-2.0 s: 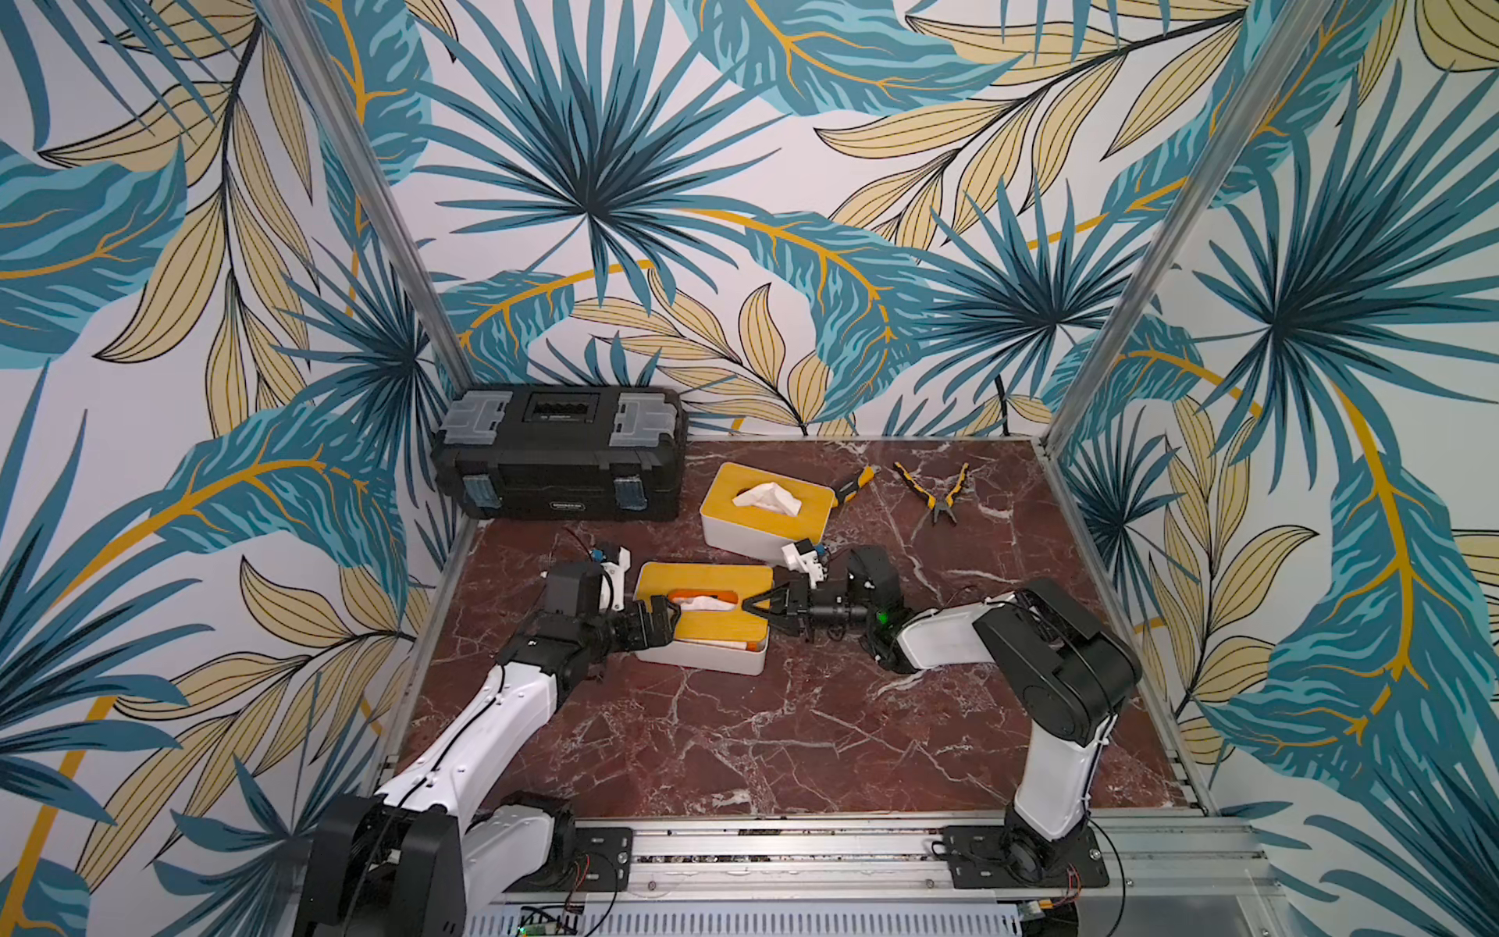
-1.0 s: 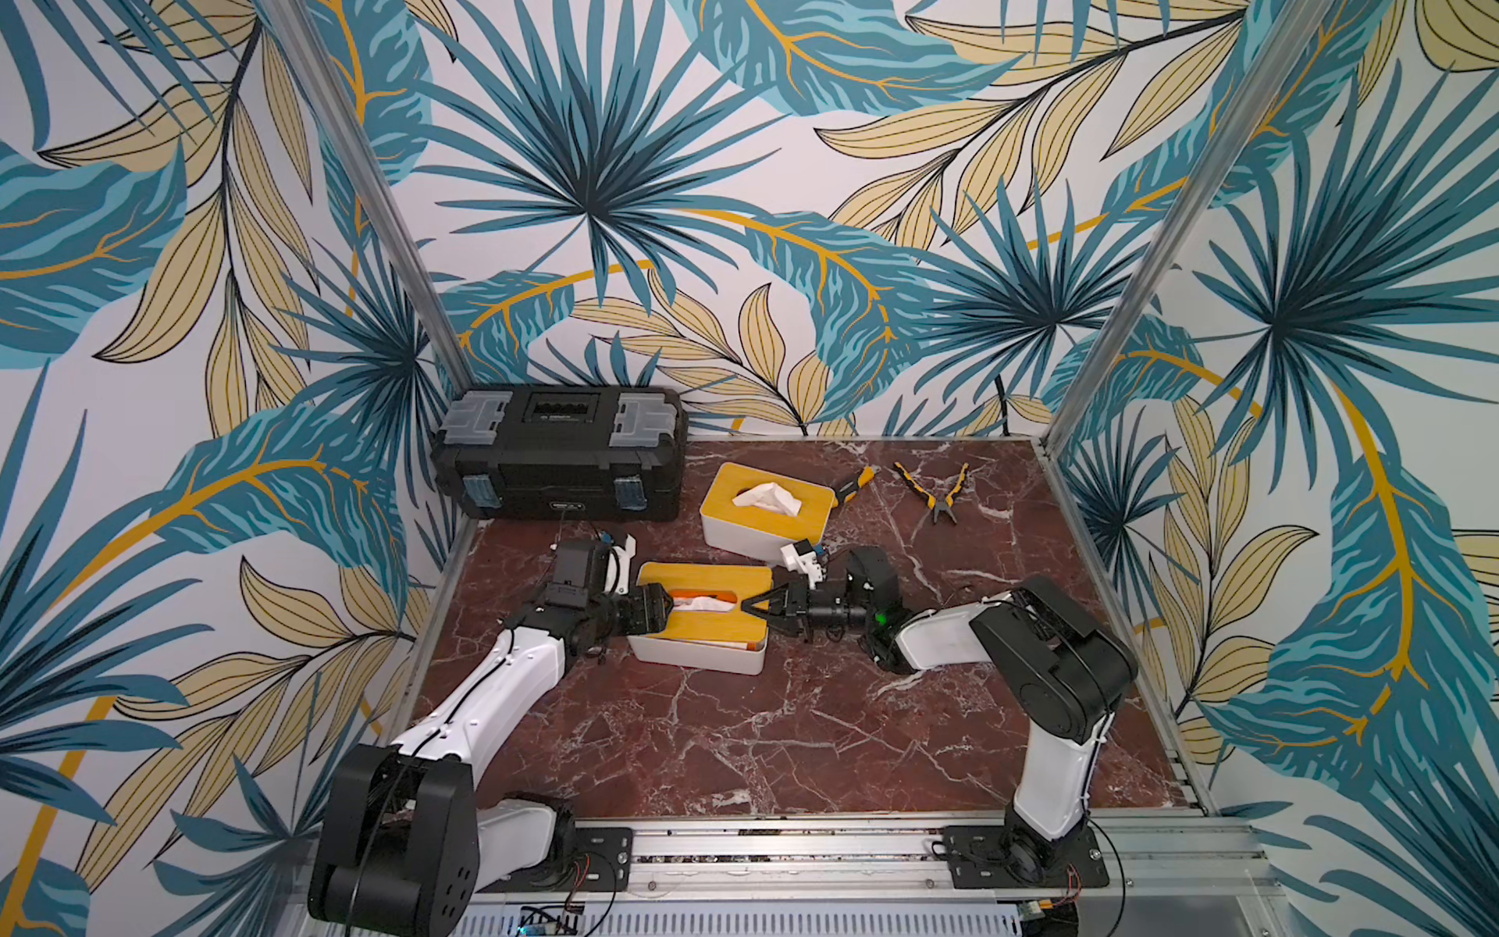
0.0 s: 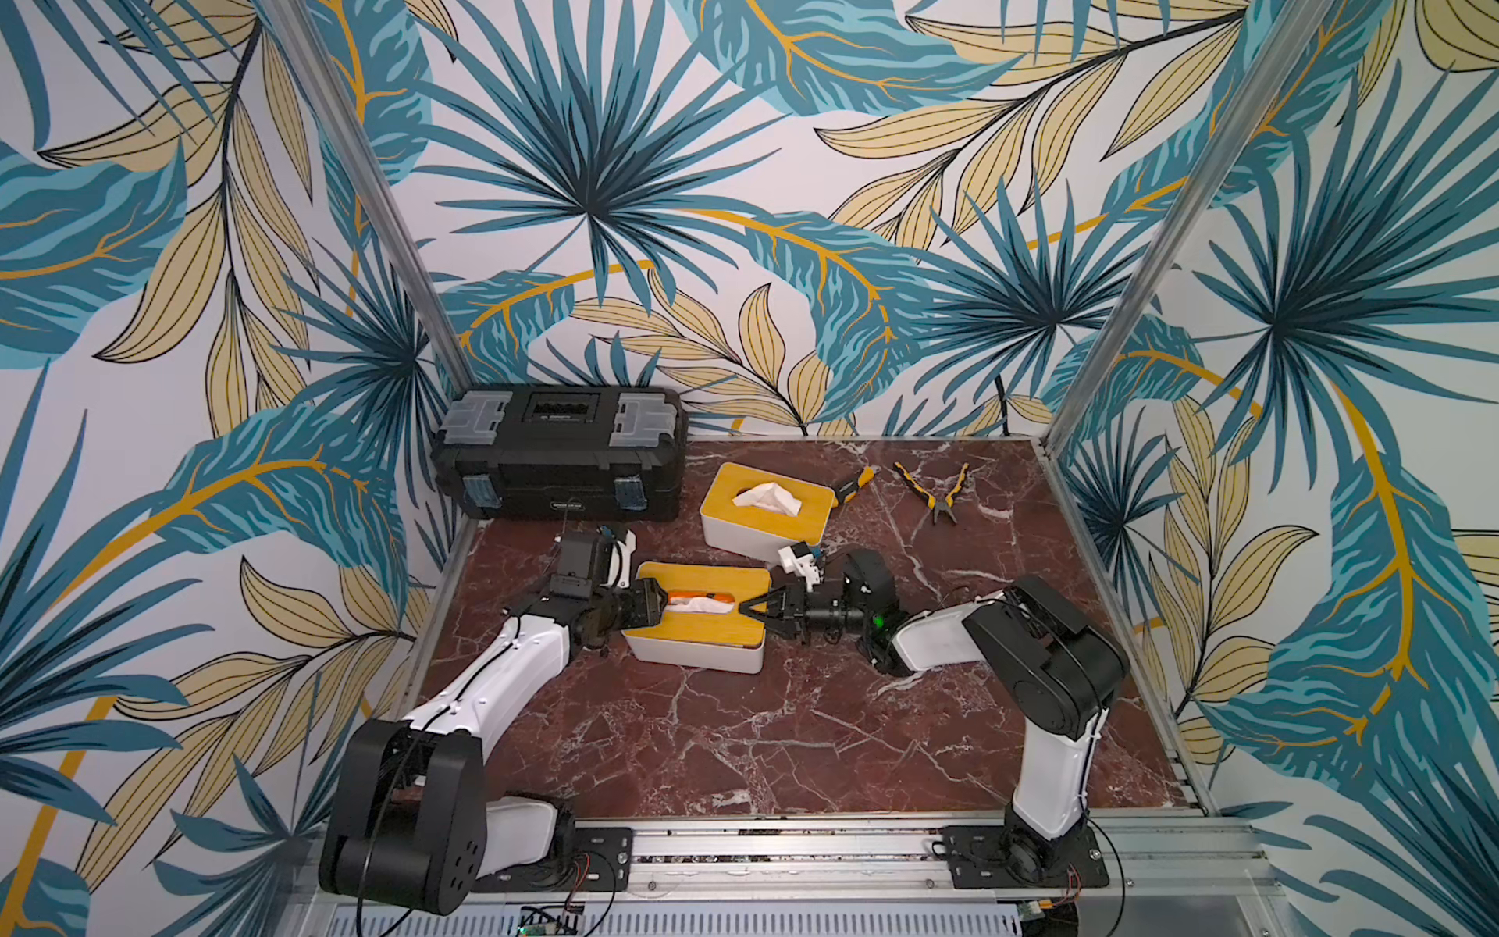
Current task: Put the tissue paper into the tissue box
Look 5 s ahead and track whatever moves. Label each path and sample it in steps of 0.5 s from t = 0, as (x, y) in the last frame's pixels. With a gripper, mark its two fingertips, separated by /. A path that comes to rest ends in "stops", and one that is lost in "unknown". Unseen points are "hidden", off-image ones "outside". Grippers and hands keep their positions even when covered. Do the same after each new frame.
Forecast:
left gripper: (665, 593)/(663, 607) (665, 593)/(663, 607) (665, 593)/(663, 607) (665, 593)/(663, 607) (665, 593)/(663, 607) (670, 579)/(663, 604) (696, 593)/(689, 616) (700, 602)/(693, 621) (698, 602)/(693, 623) (698, 596)/(693, 621) (698, 589)/(691, 621)

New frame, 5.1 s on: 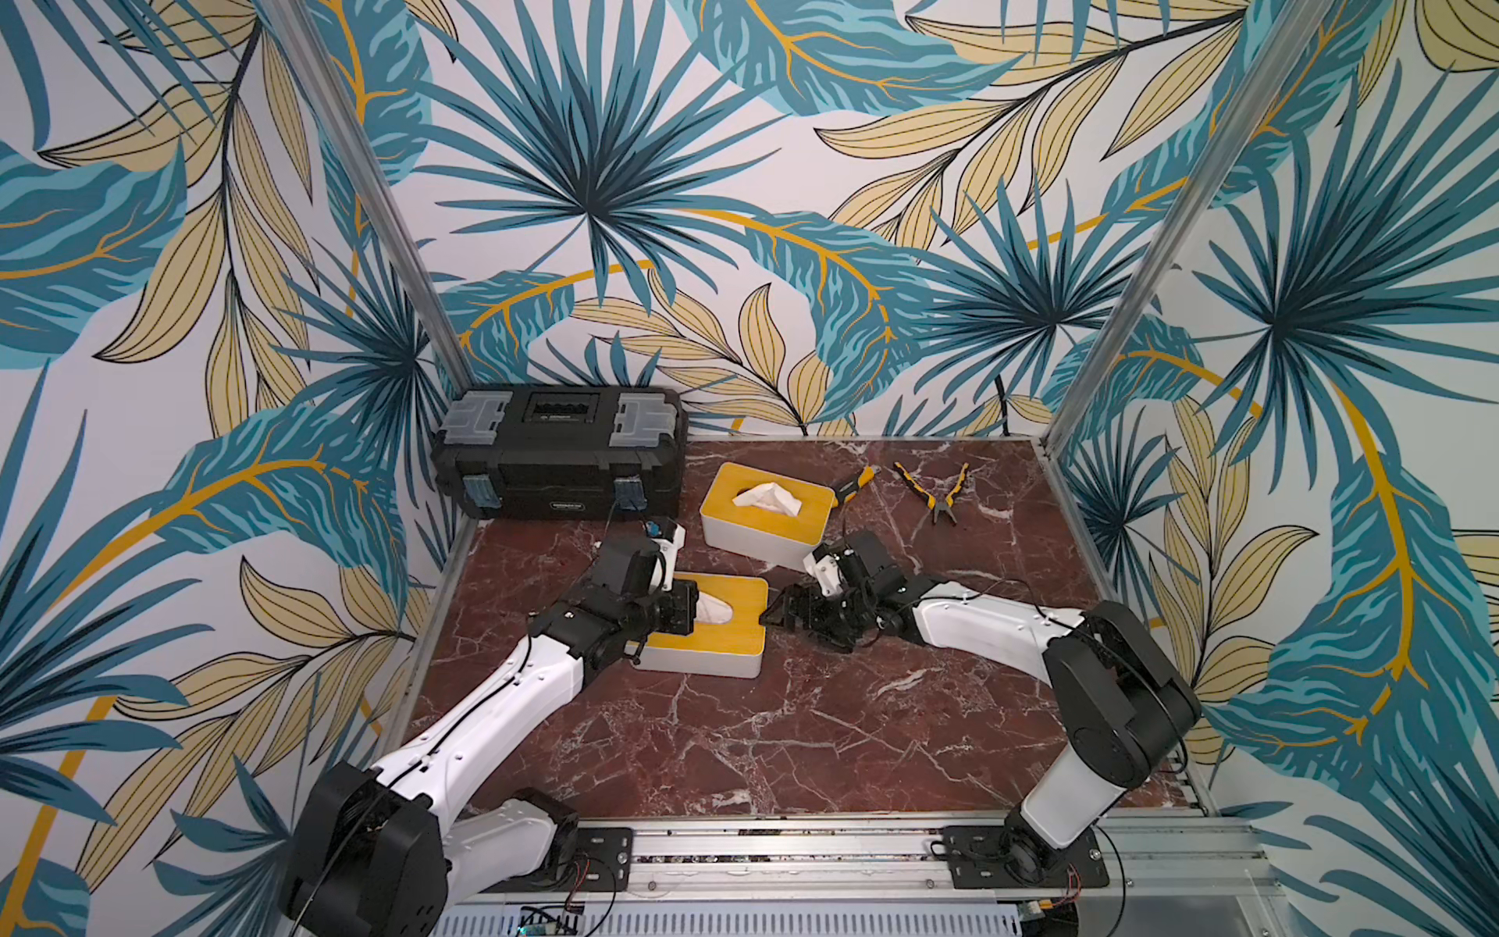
white tissue box with yellow lid: (696, 623) (696, 623) (696, 623) (696, 623) (696, 623) (696, 623) (715, 627) (739, 631) stops
white tissue paper: (700, 609) (700, 609) (693, 607) (692, 607) (692, 607) (689, 607) (709, 609) (736, 613) stops
left gripper: (698, 588)/(691, 621) (710, 578)/(699, 615) (669, 576)/(662, 616) (676, 574)/(665, 609) (677, 566)/(667, 600) (653, 561)/(650, 594) (674, 563)/(666, 595) (706, 568)/(691, 599) (725, 540)/(713, 567) (740, 483)/(732, 506) (751, 463)/(747, 484)
right gripper: (766, 607)/(759, 621) (772, 607)/(765, 625) (773, 608)/(768, 628) (787, 608)/(793, 631) (792, 609)/(805, 634) (788, 613)/(804, 637) (793, 612)/(809, 638) (801, 610)/(816, 639) (809, 590)/(820, 617) (814, 535)/(817, 558) (808, 509)/(806, 529)

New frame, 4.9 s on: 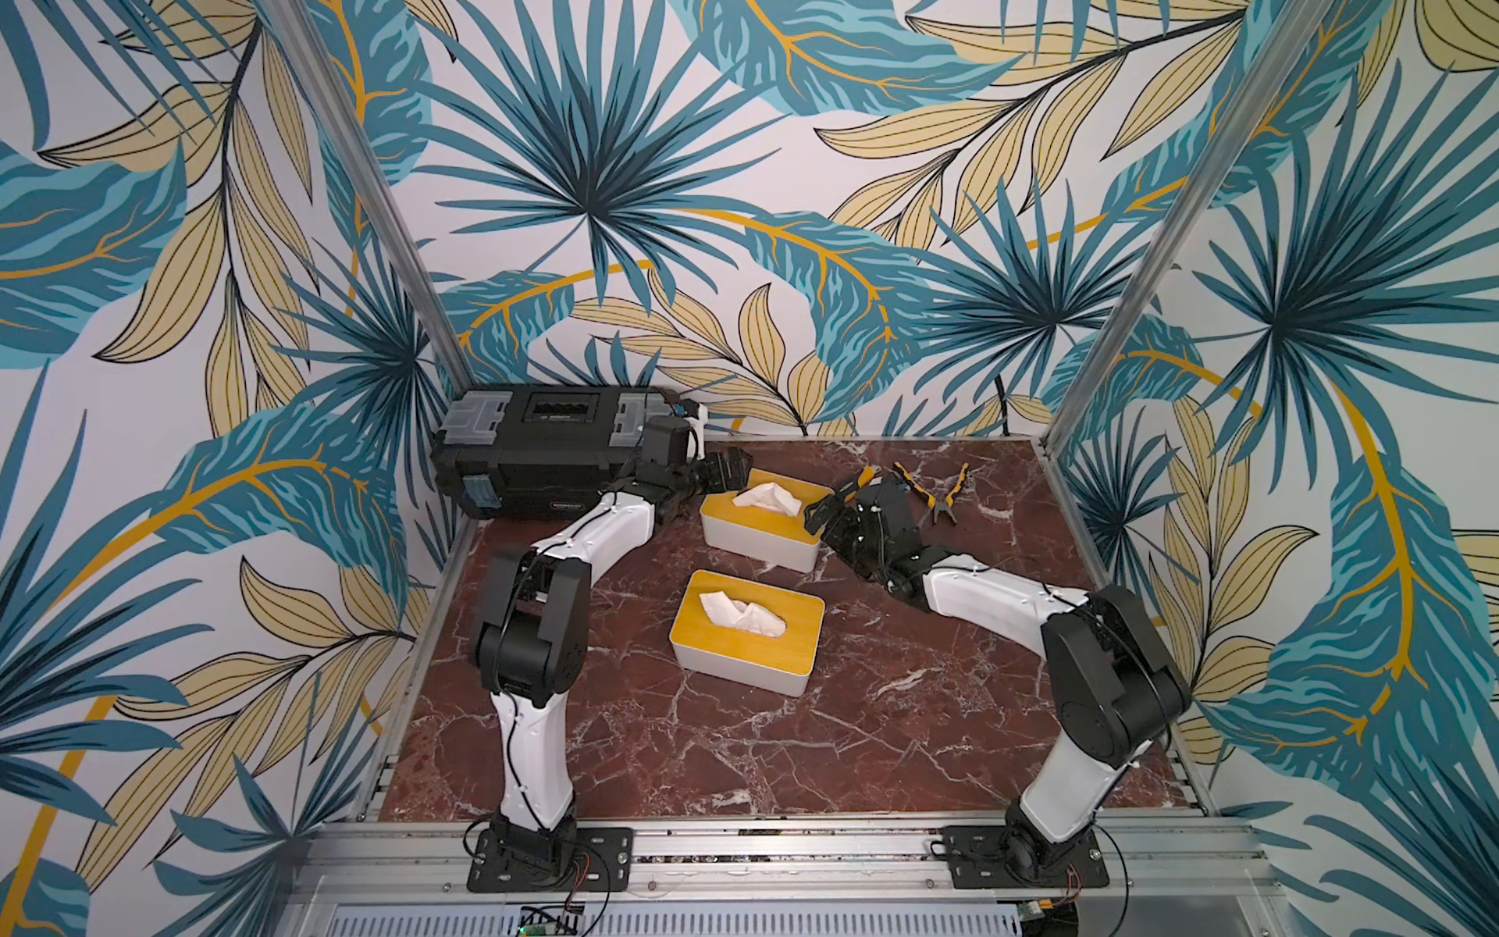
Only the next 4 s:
white tissue box with yellow lid: (768, 515) (768, 515) (768, 527) (764, 550) stops
left gripper: (749, 459)/(745, 480) (759, 478)/(754, 499) (749, 501)/(745, 522) (747, 522)/(740, 546) (738, 525)/(730, 552) (675, 543)/(677, 580) (616, 581)/(622, 620) (626, 579)/(631, 615) (629, 572)/(633, 605)
right gripper: (810, 508)/(808, 529) (796, 511)/(799, 527) (794, 515)/(801, 532) (792, 546)/(803, 562) (814, 555)/(825, 578) (893, 549)/(897, 585) (925, 562)/(925, 590) (935, 564)/(935, 590) (941, 567)/(941, 593)

